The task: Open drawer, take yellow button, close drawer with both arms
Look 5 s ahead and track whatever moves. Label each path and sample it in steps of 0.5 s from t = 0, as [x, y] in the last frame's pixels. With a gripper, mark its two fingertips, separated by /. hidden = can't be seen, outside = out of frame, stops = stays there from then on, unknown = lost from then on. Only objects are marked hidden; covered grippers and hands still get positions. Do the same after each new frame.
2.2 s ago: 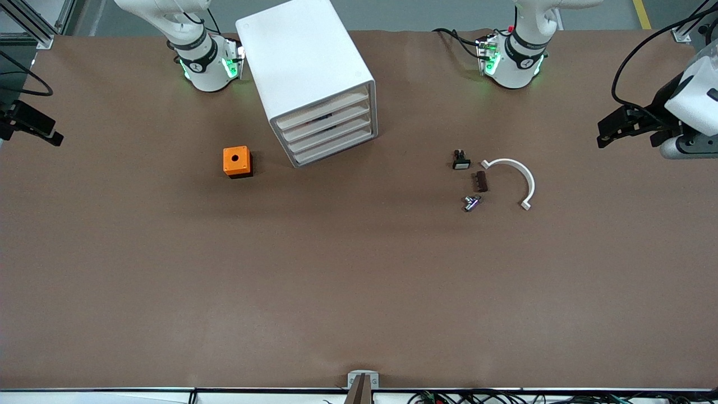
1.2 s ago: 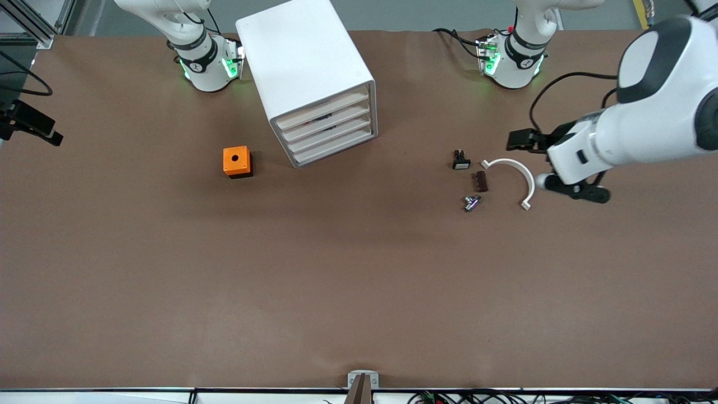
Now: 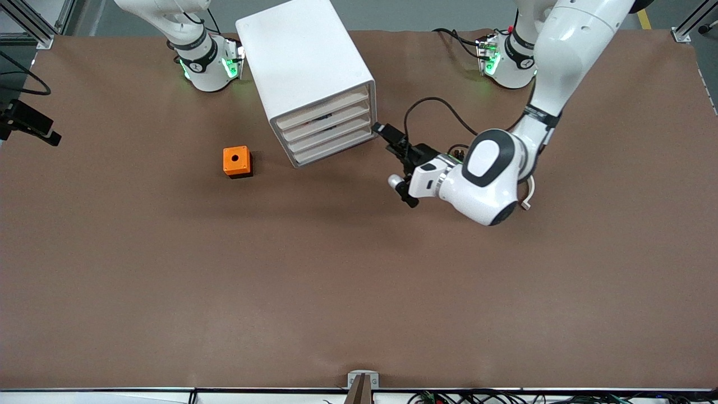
white top drawer: [309, 74] [309, 74] [309, 74] [309, 74] [309, 74] [309, 76] [316, 91] [326, 112] [328, 116] stops
yellow button with black body: hidden hidden hidden hidden hidden hidden [322, 112] [333, 131] [334, 134] stops
robot's left gripper: [373, 126]/[386, 144] [343, 112]/[353, 129] [338, 111]/[344, 123] [326, 102]/[332, 113] [328, 106]/[330, 110] [327, 107]/[329, 110] [333, 120]/[335, 123] [350, 147]/[351, 150] [349, 147]/[354, 157] [383, 171]/[394, 191] [410, 188]/[425, 208]
robot's right gripper: [10, 136]/[57, 142] [13, 139]/[60, 145] [53, 145]/[96, 155] [89, 138]/[128, 154] [89, 138]/[128, 154] [90, 138]/[128, 154] [115, 134]/[152, 152] [189, 117]/[221, 141] [283, 117]/[307, 146] [315, 120]/[335, 149] [319, 121]/[338, 150]

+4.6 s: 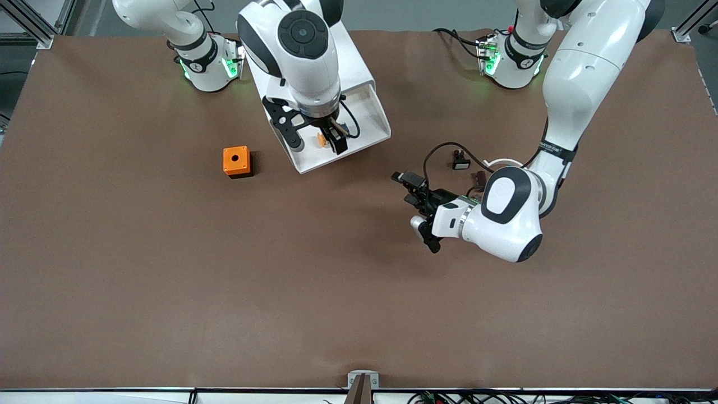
white top drawer: [330, 119] [330, 119] [330, 119] [330, 119] [330, 119] [330, 119] [330, 119] [329, 117] [323, 106] [313, 84] [309, 74]
yellow button with black body: [334, 137] [334, 137] [334, 137] [335, 139] [320, 129] [212, 137] [104, 171] [101, 210] [111, 234] [117, 243] [120, 244]
robot's left gripper: [392, 176]/[404, 196] [416, 192]/[431, 212] [432, 201]/[449, 222] [435, 204]/[452, 225] [440, 209]/[459, 230] [412, 207]/[441, 219] [379, 197]/[411, 194] [358, 183]/[388, 171] [335, 159]/[363, 145] [316, 139]/[344, 125] [307, 131]/[335, 116]
robot's right gripper: [317, 118]/[336, 148] [322, 123]/[341, 151] [325, 124]/[344, 151] [331, 132]/[339, 145] [324, 124]/[332, 136] [210, 124]/[222, 138] [92, 167]/[108, 173] [97, 212]/[113, 214] [105, 236]/[119, 235] [112, 244]/[125, 243] [112, 244]/[125, 243]

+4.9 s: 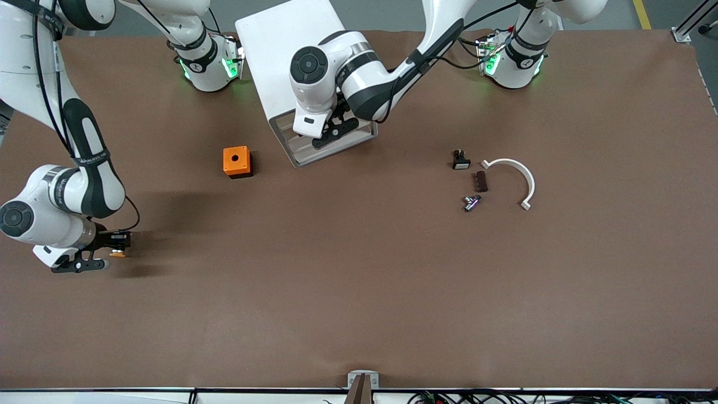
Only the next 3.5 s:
robot's left gripper: [309, 132]/[336, 117] [306, 131]/[334, 117] [329, 168]/[361, 158] [393, 207]/[429, 207] [470, 227]/[509, 231] [563, 211]/[609, 215] [600, 179]/[650, 180] [611, 162]/[660, 162]
robot's right gripper: [113, 245]/[126, 243] [95, 247]/[125, 245] [76, 221]/[110, 223] [74, 183]/[110, 188] [45, 149]/[86, 156] [16, 143]/[60, 150] [11, 144]/[56, 151] [9, 144]/[54, 151]

